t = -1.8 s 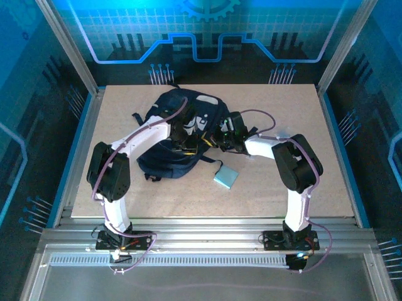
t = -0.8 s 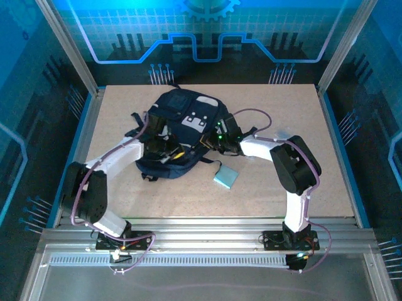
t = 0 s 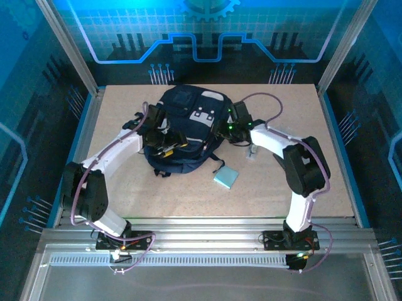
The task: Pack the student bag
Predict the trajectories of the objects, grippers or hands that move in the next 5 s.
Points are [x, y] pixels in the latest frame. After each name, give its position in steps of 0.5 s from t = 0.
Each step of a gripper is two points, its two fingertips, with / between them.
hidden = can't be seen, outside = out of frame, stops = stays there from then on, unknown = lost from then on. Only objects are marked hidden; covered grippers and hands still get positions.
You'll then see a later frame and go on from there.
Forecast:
navy blue backpack: [187, 129] [189, 128] [191, 127] [192, 126] [193, 126] [195, 124] [197, 121] stops
robot's left gripper: [173, 152]/[185, 145] [172, 153]/[186, 144] [175, 151]/[187, 141] [181, 157]/[195, 149] [186, 153]/[199, 144] [178, 144]/[192, 137] [170, 141]/[187, 136] [189, 159]/[205, 157] [195, 151]/[206, 150] [197, 149]/[208, 148] [197, 155]/[204, 154]
robot's right gripper: [214, 130]/[221, 133] [205, 143]/[212, 143] [202, 152]/[210, 152] [211, 150]/[211, 150] [210, 149]/[210, 149] [204, 151]/[205, 151] [205, 136]/[212, 138] [206, 129]/[214, 130] stops

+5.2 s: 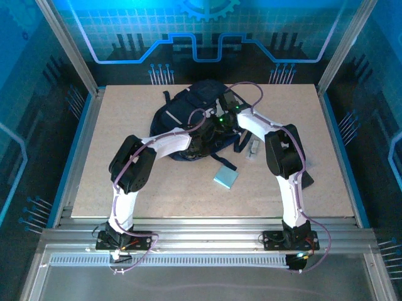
navy blue backpack: [198, 121] [197, 121] [198, 122] [199, 124] [202, 127] [206, 127] [206, 125] [205, 122] [203, 123] [197, 127] [200, 125]
robot's left gripper: [198, 155]/[201, 155] [191, 154]/[191, 154] [180, 152]/[180, 152] [191, 148]/[191, 148] [203, 149]/[203, 149] [210, 145]/[210, 145] [210, 146]/[210, 146] [194, 140]/[194, 140] [171, 136]/[171, 136] [195, 145]/[195, 145] [212, 144]/[212, 144]
robot's right gripper: [206, 129]/[214, 131] [207, 129]/[213, 131] [209, 130]/[215, 131] [210, 134]/[221, 137] [211, 142]/[219, 150] [213, 142]/[220, 152] [211, 140]/[214, 145] [210, 136]/[211, 137] [217, 138]/[217, 138] [231, 124]/[237, 128] [227, 133]/[236, 142]

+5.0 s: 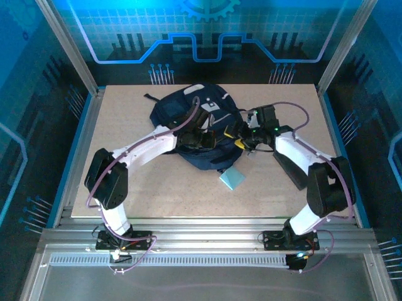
black pencil case: [293, 168] [293, 168] [293, 168] [293, 168] [293, 168] [293, 168] [293, 168] [293, 168] [293, 168] [279, 170] [270, 171]
robot's left gripper: [212, 144]/[212, 144] [206, 148]/[206, 148] [179, 147]/[179, 147] [164, 133]/[166, 133] [166, 127]/[183, 127] [198, 131]/[213, 136] [203, 134]/[216, 140] [204, 132]/[204, 132] [194, 116]/[194, 116] [197, 113]/[197, 113] [198, 113]/[198, 113]
robot's right gripper: [226, 133]/[235, 142] [215, 137]/[216, 138] [215, 135]/[216, 136] [212, 133]/[213, 133] [220, 132]/[231, 137] [253, 137]/[270, 144] [258, 139]/[275, 147] [284, 148]/[303, 160] [293, 154]/[310, 168] [275, 155]/[289, 169] [256, 163]/[277, 168]

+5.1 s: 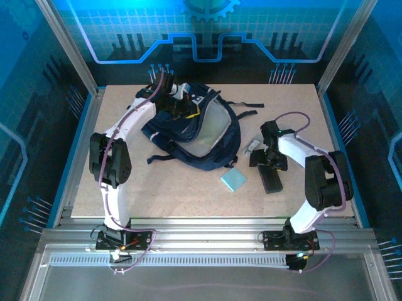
black pencil case: [268, 171] [269, 171] [241, 132] [224, 129] [207, 125] [195, 124] stops
transparent ruler: [292, 145] [292, 145] [292, 145] hidden hidden hidden [292, 145] [291, 145] [287, 145] [283, 145] [283, 144]
robot's right gripper: [255, 166]/[276, 169] [260, 169]/[275, 170] [234, 129]/[247, 134] [195, 119]/[207, 129] [192, 119]/[196, 122] [216, 109]/[232, 116] [275, 134]/[295, 141] [290, 137]/[307, 148] [269, 141]/[287, 150] [272, 143]/[293, 148] [275, 148]/[286, 151]

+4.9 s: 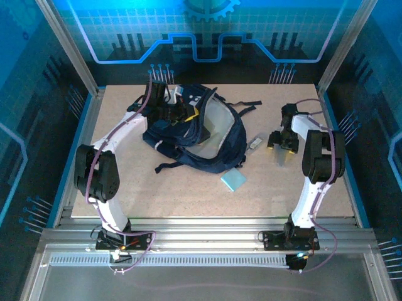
transparent ruler: [283, 144] [285, 144] [283, 145] [229, 135] hidden hidden hidden hidden hidden hidden hidden
robot's left gripper: [196, 114]/[196, 114] [196, 116]/[196, 116] [194, 118]/[194, 118] [196, 115]/[196, 115] [197, 113]/[197, 113] [197, 111]/[197, 111] [193, 119]/[200, 108] [167, 147]/[175, 135] [167, 152]/[172, 140] [171, 144]/[173, 137] [179, 147]/[181, 142]
robot's right gripper: [272, 148]/[288, 152] [281, 148]/[282, 149] [280, 147]/[280, 147] [225, 136]/[226, 136] [188, 128]/[188, 128] [196, 124]/[206, 130] [222, 153]/[236, 156] [224, 158]/[236, 161] [224, 142]/[234, 145] [198, 154]/[207, 155] [183, 150]/[191, 152]

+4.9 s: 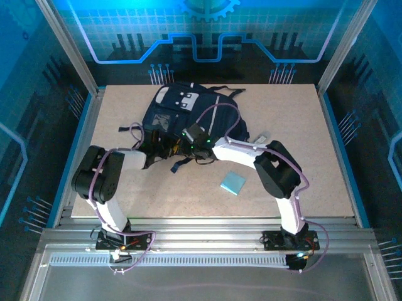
robot's left gripper: [177, 145]/[179, 140] [179, 147]/[181, 141] [168, 147]/[170, 140] [164, 139]/[167, 131] [161, 137]/[164, 126] [180, 141]/[181, 135] [183, 139]/[183, 138] [182, 139]/[182, 138] [173, 133]/[173, 132] [160, 117]/[167, 105] [151, 137]/[159, 121]
robot's right gripper: [182, 150]/[191, 152] [189, 148]/[194, 149] [195, 149]/[195, 149] [199, 148]/[199, 148] [201, 148]/[201, 148] [189, 152]/[189, 152] [198, 154]/[199, 154] [214, 158]/[214, 158] [235, 137]/[235, 137] [197, 154]/[198, 154] [176, 153]/[176, 153]

